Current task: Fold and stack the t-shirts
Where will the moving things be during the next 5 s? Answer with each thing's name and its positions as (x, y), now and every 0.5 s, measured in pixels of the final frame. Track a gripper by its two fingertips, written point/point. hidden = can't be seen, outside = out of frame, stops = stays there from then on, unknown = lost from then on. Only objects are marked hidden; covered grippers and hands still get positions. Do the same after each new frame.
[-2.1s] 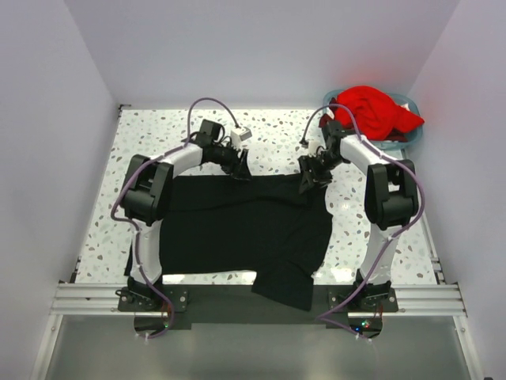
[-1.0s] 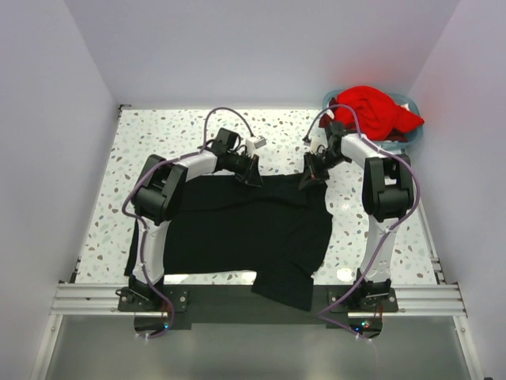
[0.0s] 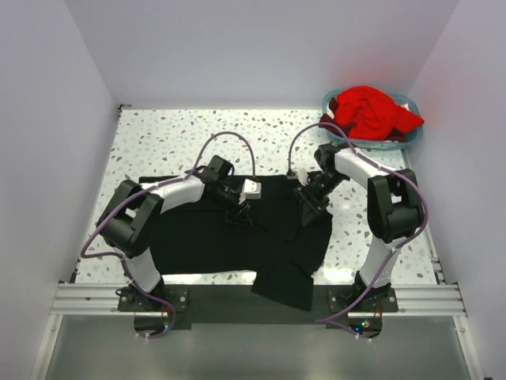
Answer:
black t-shirt: (236, 228) (236, 228) (236, 228) (232, 203) (229, 188) (229, 186) stops
robot's left gripper: (253, 219)/(253, 225) (214, 182)/(217, 188) (161, 188)/(165, 190) (152, 176)/(157, 177) (153, 145)/(165, 148) (149, 189)/(157, 196) (150, 211)/(157, 219) (137, 205)/(145, 211) (132, 205)/(138, 211) (132, 218)/(133, 227) (140, 221)/(140, 228)
robot's right gripper: (303, 225)/(306, 222) (305, 181)/(310, 178) (309, 187)/(315, 183) (306, 168)/(312, 164) (291, 155)/(307, 141) (304, 205)/(309, 196) (298, 245)/(300, 233) (297, 254)/(298, 239) (294, 247)/(294, 247) (294, 228)/(294, 228) (298, 226)/(298, 226)

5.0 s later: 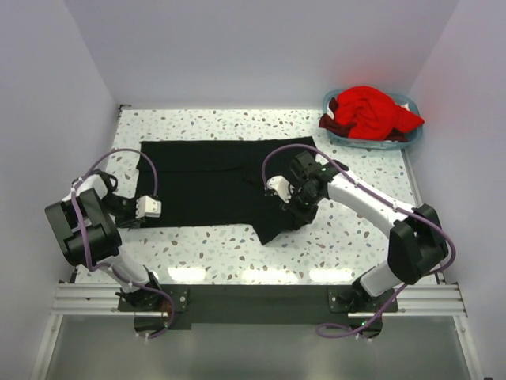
black t-shirt: (227, 184) (226, 188) (228, 187) (228, 180) (228, 177) (228, 175) stops
robot's left gripper: (140, 221)/(140, 227) (141, 231)/(141, 231) (136, 212)/(136, 212) (137, 197)/(137, 197) (140, 188)/(140, 188) (142, 181)/(142, 181) (145, 173)/(145, 173) (148, 173)/(148, 173) (142, 168)/(146, 175) (131, 180)/(142, 184) (130, 187)/(141, 190)
robot's right gripper: (298, 226)/(298, 226) (300, 226)/(300, 226) (300, 211)/(300, 211) (298, 180)/(298, 180) (291, 159)/(291, 159) (293, 152)/(293, 152) (292, 148)/(292, 148) (294, 145)/(294, 145) (294, 151)/(296, 138) (307, 167)/(315, 161) (308, 188)/(317, 185)

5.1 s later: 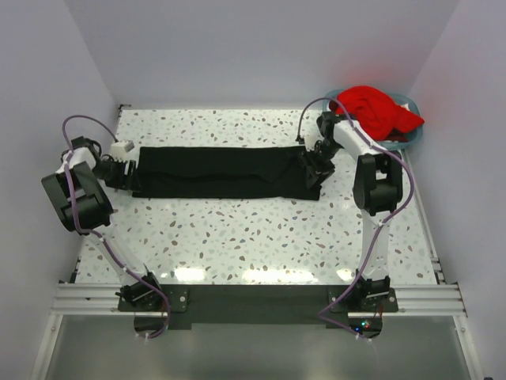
black t-shirt: (228, 173) (228, 173) (228, 173) (230, 180) (233, 187) stops
robot's left gripper: (130, 188)/(141, 190) (136, 190)/(140, 190) (140, 192)/(142, 192) (141, 197)/(141, 197) (140, 212)/(143, 212) (176, 155)/(182, 164) (274, 180)/(271, 189) (280, 196)/(277, 202) (276, 199)/(275, 201) (264, 189)/(264, 189) (253, 169)/(253, 171)
robot's right gripper: (308, 188)/(316, 186) (312, 191)/(314, 190) (314, 193)/(315, 192) (324, 194)/(324, 194) (323, 211)/(328, 209) (317, 177)/(320, 175) (312, 200)/(314, 199) (312, 201)/(314, 200) stops

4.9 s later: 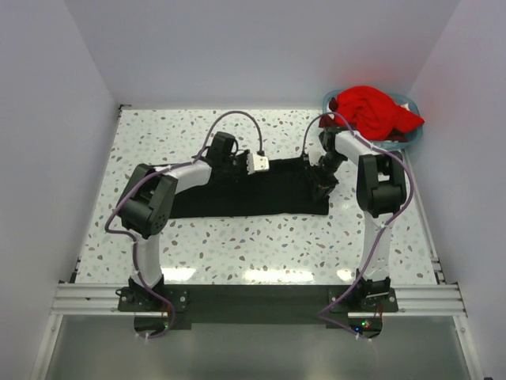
robot's left gripper: (255, 170)/(255, 172) (233, 161)/(235, 163) (236, 164)/(239, 169) (238, 168)/(240, 173) (236, 168)/(239, 174) (235, 171)/(238, 177) (233, 174)/(236, 179) (236, 172)/(239, 178) (262, 177)/(263, 179) (245, 170)/(249, 172) (204, 153)/(210, 159)
robot's right gripper: (315, 203)/(317, 202) (315, 203)/(317, 202) (302, 154)/(306, 153) (289, 159)/(296, 158) (286, 157)/(287, 157) (287, 161)/(287, 161) (287, 172)/(287, 172) (283, 193)/(286, 192) (291, 183)/(293, 182) (295, 188)/(298, 188) (297, 168)/(304, 165)

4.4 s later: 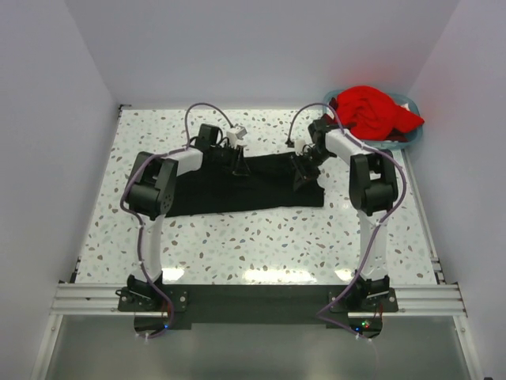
robot's left gripper: (247, 171)/(250, 173) (205, 146)/(211, 152) (207, 171)/(214, 179) (249, 162)/(254, 166) (260, 159)/(264, 160) (257, 157)/(261, 158) (256, 152)/(257, 153) (264, 161)/(265, 161) (261, 161)/(262, 162) (252, 157)/(257, 158) (221, 143)/(227, 144)
robot's right gripper: (294, 190)/(297, 189) (298, 170)/(302, 168) (284, 157)/(294, 153) (278, 155)/(285, 154) (279, 154)/(281, 154) (273, 161)/(273, 161) (275, 158)/(275, 158) (276, 156)/(276, 156) (274, 157)/(275, 156) (268, 173)/(269, 173) (264, 178)/(271, 176)

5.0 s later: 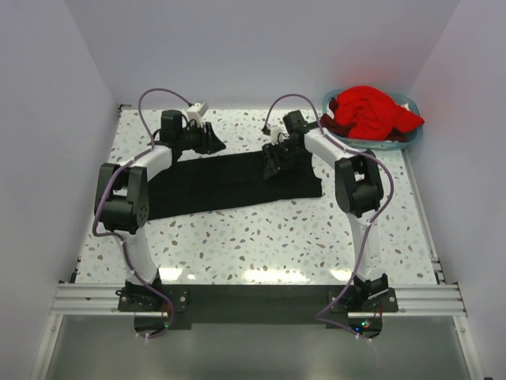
black t-shirt: (229, 181) (229, 181) (229, 180) (229, 179) (229, 179) (235, 182) (248, 203) (243, 198) (229, 188) (229, 188) (245, 193)
robot's left gripper: (220, 145)/(226, 146) (254, 152)/(258, 154) (268, 170)/(272, 172) (248, 151)/(254, 154) (206, 183)/(207, 190) (212, 210)/(212, 215) (250, 198)/(252, 205) (224, 184)/(228, 188) (225, 195)/(229, 201) (239, 226)/(242, 232) (262, 220)/(265, 232)
robot's right gripper: (265, 178)/(271, 176) (284, 164)/(286, 164) (295, 166)/(296, 166) (290, 156)/(293, 155) (288, 133)/(294, 130) (304, 165)/(310, 162) (307, 175)/(308, 175) (294, 168)/(294, 167) (257, 142)/(262, 136) (275, 114)/(294, 101) (291, 147)/(310, 135)

